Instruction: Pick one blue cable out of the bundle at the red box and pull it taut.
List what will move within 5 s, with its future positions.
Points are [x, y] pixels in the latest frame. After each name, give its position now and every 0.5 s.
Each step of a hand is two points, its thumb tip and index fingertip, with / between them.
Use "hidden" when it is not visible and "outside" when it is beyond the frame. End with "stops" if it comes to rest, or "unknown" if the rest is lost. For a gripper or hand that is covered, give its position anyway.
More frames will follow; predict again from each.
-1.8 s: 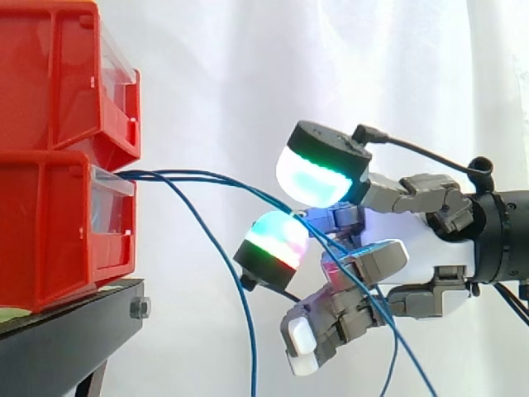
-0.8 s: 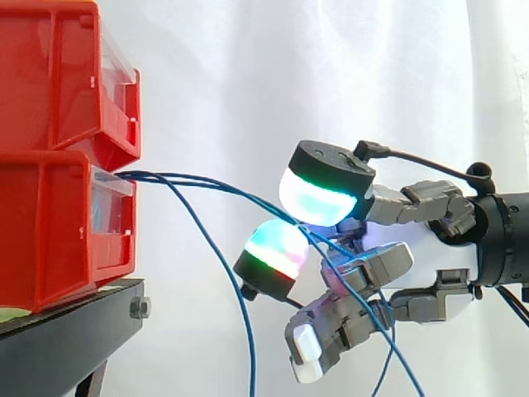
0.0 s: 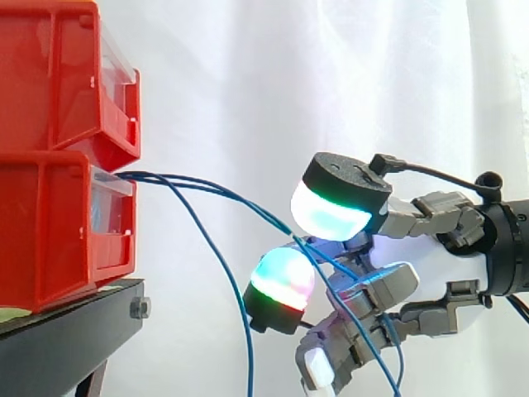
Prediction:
blue cable: [308, 245] [314, 230] [321, 218] [328, 215] [330, 216] [332, 216] [334, 217] [334, 218] [332, 220] [320, 224] [308, 227]
blue cable with tape marker: [293, 237] [304, 230] [314, 225] [317, 225] [317, 224] [320, 226] [322, 229] [317, 227] [326, 230] [317, 231] [308, 231]
right robot hand: [325, 222]/[288, 265] [327, 198]/[290, 241] [331, 183]/[292, 223] [332, 183]/[291, 221] [330, 195]/[293, 222] [332, 200]/[296, 229] [335, 202]/[300, 238] [340, 208]/[300, 238] [326, 203]/[301, 237] [327, 194]/[292, 238] [328, 185]/[284, 240]

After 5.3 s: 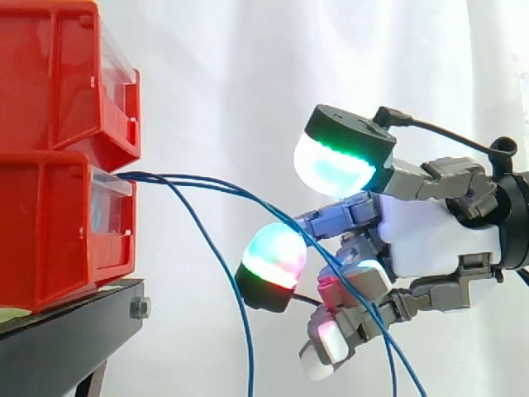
blue cable: [301, 229] [301, 228] [301, 226] [314, 228] [316, 230] [311, 231] [311, 209] [331, 209] [322, 213] [322, 212] [323, 207]
blue cable with tape marker: [303, 232] [307, 232] [312, 233] [317, 229] [314, 228] [308, 231] [332, 222] [329, 220] [326, 219] [333, 218] [349, 220]
right robot hand: [328, 179]/[279, 241] [329, 182]/[280, 239] [330, 185]/[282, 237] [330, 186]/[289, 234] [329, 190]/[293, 239] [328, 196]/[294, 247] [318, 184]/[290, 218] [321, 184]/[290, 213] [322, 161]/[285, 215] [332, 177]/[288, 213] [319, 180]/[293, 213]

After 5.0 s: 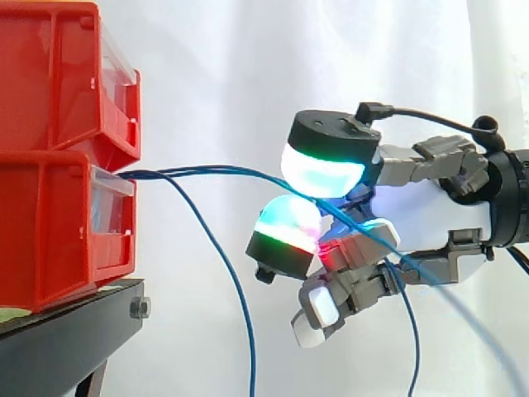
blue cable: [323, 207] [327, 208] [325, 208] [325, 207] [325, 208] [328, 202] [330, 196] [329, 193] [309, 195] stops
blue cable with tape marker: [349, 220] [332, 206] [343, 214] [344, 213] [340, 211] [322, 198] [316, 190] [326, 193] [336, 213] [334, 214] [332, 215]
right robot hand: [319, 180]/[293, 213] [317, 182]/[293, 213] [326, 175]/[292, 211] [322, 175]/[293, 211] [321, 182]/[294, 211] [329, 184]/[290, 200] [335, 182]/[288, 191] [340, 180]/[288, 189] [323, 180]/[279, 194] [317, 174]/[278, 195] [311, 168]/[276, 197]

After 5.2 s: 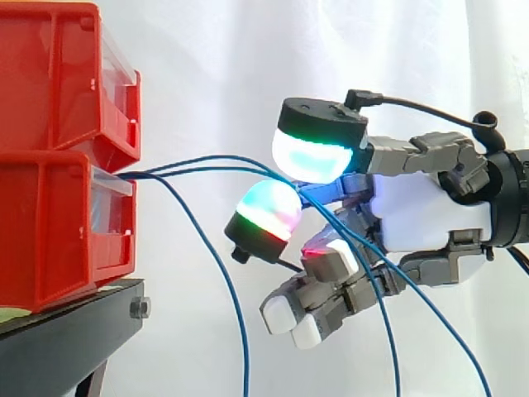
blue cable: [311, 199] [308, 209] [306, 214] [321, 197] [334, 171] [334, 173] [333, 174] [337, 176] [344, 180] [347, 182] [351, 182]
blue cable with tape marker: [331, 215] [325, 225] [322, 230] [345, 209] [367, 184] [363, 188] [359, 191] [357, 191] [358, 187] [352, 183] [344, 178]
right robot hand: [308, 165]/[275, 198] [305, 170]/[278, 212] [303, 174]/[281, 221] [308, 158]/[278, 192] [314, 138]/[277, 164] [325, 151]/[279, 168] [336, 164]/[281, 171] [339, 164]/[285, 172] [336, 157]/[290, 173] [340, 146]/[293, 175] [340, 142]/[296, 176]

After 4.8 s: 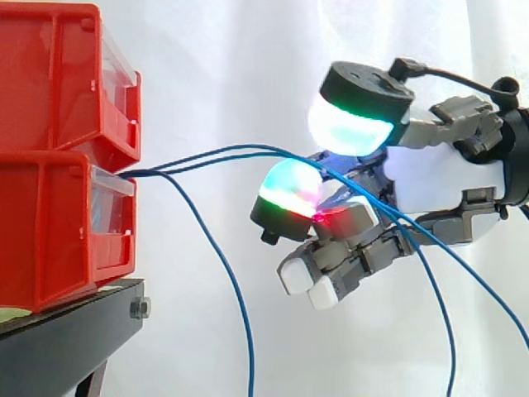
blue cable: [346, 182] [357, 183] [346, 179] [337, 163] [333, 155] [339, 162] [347, 170] [360, 192] [337, 220] [338, 249] [338, 249]
blue cable with tape marker: [346, 180] [340, 174] [338, 172] [283, 208] [243, 237] [243, 241] [241, 240] [235, 242] [227, 246] [213, 246] [213, 246]
right robot hand: [345, 137]/[295, 176] [331, 148]/[298, 176] [340, 152]/[300, 170] [357, 165]/[300, 165] [349, 137]/[298, 163] [337, 125]/[297, 164] [333, 141]/[300, 164] [342, 162]/[308, 184] [363, 215]/[329, 233] [377, 249]/[343, 265] [377, 249]/[343, 265]

